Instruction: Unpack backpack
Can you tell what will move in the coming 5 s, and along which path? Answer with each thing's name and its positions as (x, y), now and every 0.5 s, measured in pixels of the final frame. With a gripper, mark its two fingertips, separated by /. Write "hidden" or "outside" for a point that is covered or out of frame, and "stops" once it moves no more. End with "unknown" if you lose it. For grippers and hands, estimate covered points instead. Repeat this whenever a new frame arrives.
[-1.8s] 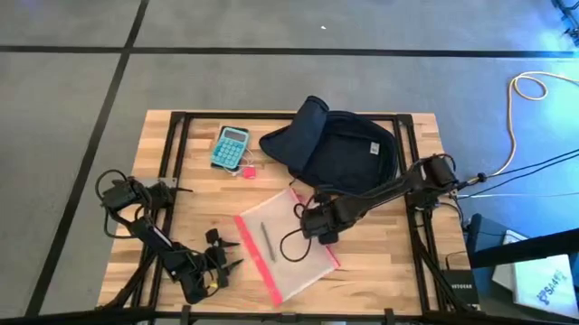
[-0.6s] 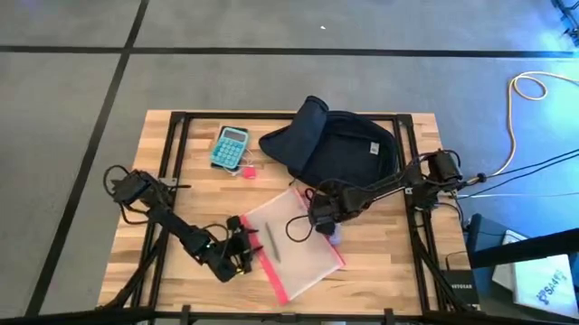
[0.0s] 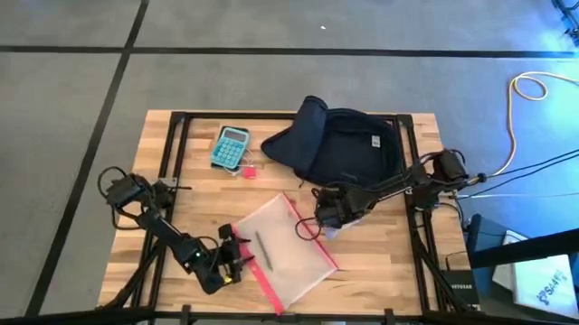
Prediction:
translucent pouch with pink edges: (282, 251) (282, 252) (283, 250) (283, 247) (282, 240) (282, 240) (284, 238) (285, 235) stops
gray pen: (263, 251) (262, 252) (264, 248) (265, 245) (265, 237) (264, 237) (264, 236) (265, 235) (265, 235) hidden hidden
left gripper: (251, 240)/(255, 256) (252, 244)/(255, 260) (251, 235)/(255, 251) (251, 227)/(255, 242) (250, 216)/(255, 232) (250, 217)/(257, 231) (251, 221)/(257, 236) (253, 224)/(258, 240) (256, 229)/(260, 246) (262, 236)/(269, 252) (266, 234)/(270, 247)
right gripper: (318, 221)/(325, 231) (304, 219)/(311, 237) (284, 225)/(286, 241) (263, 231)/(261, 246) (248, 227)/(249, 239) (253, 225)/(254, 236) stops

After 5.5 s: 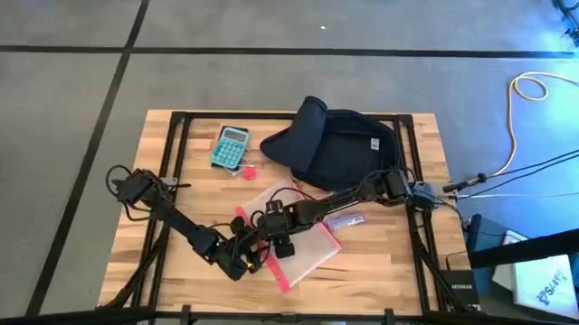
right gripper: (253, 227)/(256, 237) (253, 227)/(257, 237) (254, 220)/(263, 232) (255, 219)/(264, 230) (256, 223)/(262, 232) (255, 233)/(261, 243) (256, 232)/(262, 242) (262, 230)/(268, 239) (268, 224)/(272, 233) (263, 222)/(268, 230) (258, 216)/(264, 224)

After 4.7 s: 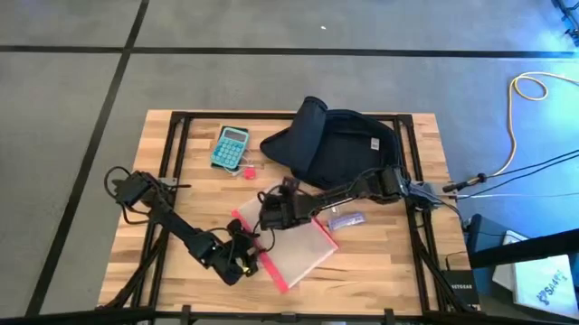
translucent pouch with pink edges: (285, 233) (286, 234) (286, 235) (286, 235) (287, 236) (288, 237) (287, 237) (287, 237) (287, 237) (284, 246) (278, 256)
left gripper: (261, 235)/(267, 249) (261, 235)/(266, 250) (261, 236)/(266, 250) (261, 236)/(266, 250) (261, 236)/(266, 250) (261, 235)/(266, 250) (260, 235)/(265, 251) (260, 236)/(265, 251) (260, 236)/(266, 250) (257, 242)/(261, 258) (251, 249)/(254, 265)
right gripper: (260, 222)/(265, 229) (258, 213)/(263, 221) (261, 197)/(266, 204) (265, 204)/(270, 212) (270, 218)/(275, 226) (276, 219)/(281, 227) (281, 213)/(287, 221) (277, 221)/(283, 229) (279, 216)/(285, 224) (286, 224)/(292, 233) (293, 234)/(298, 246)

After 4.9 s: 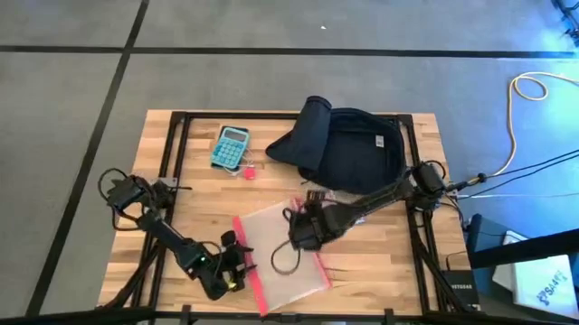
translucent pouch with pink edges: (280, 255) (266, 257) (261, 254) (261, 248) (261, 243) (261, 237) (261, 232) (259, 228) (257, 225) stops
left gripper: (254, 249)/(257, 265) (239, 246)/(241, 262) (238, 239)/(242, 255) (248, 230)/(253, 245) (256, 221)/(263, 238) (263, 215)/(269, 238) (269, 209)/(275, 239) (271, 208)/(277, 239) stops
right gripper: (293, 233)/(299, 245) (293, 240)/(296, 252) (292, 242)/(294, 254) (291, 242)/(293, 253) (290, 241)/(292, 252) (288, 240)/(289, 251) (286, 239)/(287, 250) (283, 234)/(284, 245) (280, 227)/(281, 238) (278, 222)/(279, 233) (280, 221)/(281, 232)

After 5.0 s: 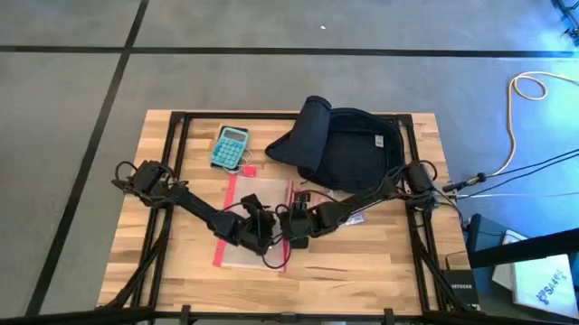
translucent pouch with pink edges: (255, 224) (259, 231) (261, 235) (263, 237) (263, 238) (263, 240) (262, 242) (269, 261) (267, 259) (265, 259) (262, 258)
left gripper: (274, 211)/(280, 237) (284, 217)/(287, 234) (287, 223)/(288, 235) (289, 229)/(289, 237) (289, 229)/(289, 237) (289, 229)/(289, 237) (289, 229)/(289, 237) (290, 237)/(289, 243) (288, 236)/(287, 242) (285, 237)/(284, 244) (284, 237)/(283, 244)
right gripper: (280, 221)/(281, 232) (287, 222)/(288, 233) (288, 231)/(290, 241) (291, 242)/(293, 251) (290, 245)/(293, 253) (288, 244)/(291, 252) (285, 242)/(289, 251) (282, 240)/(286, 248) (281, 241)/(285, 249) stops

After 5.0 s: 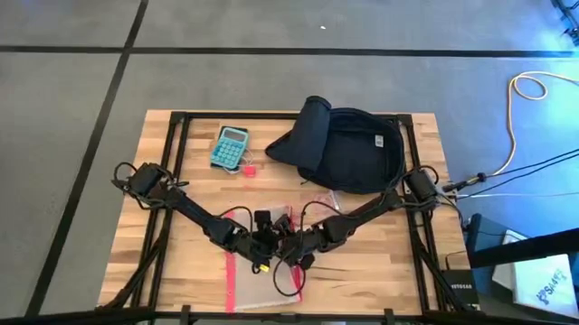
translucent pouch with pink edges: (262, 258) (262, 256) (262, 258) (262, 259) (263, 259) (265, 257) (267, 255) (267, 251) (268, 247) stops
right gripper: (278, 242)/(281, 250) (277, 243)/(280, 251) (276, 242)/(279, 250) (275, 241)/(278, 249) (276, 241)/(280, 249) (279, 241)/(283, 249) (282, 242)/(286, 250) (285, 239)/(288, 248) (288, 236)/(291, 246) (292, 238)/(295, 248) (297, 242)/(300, 251)

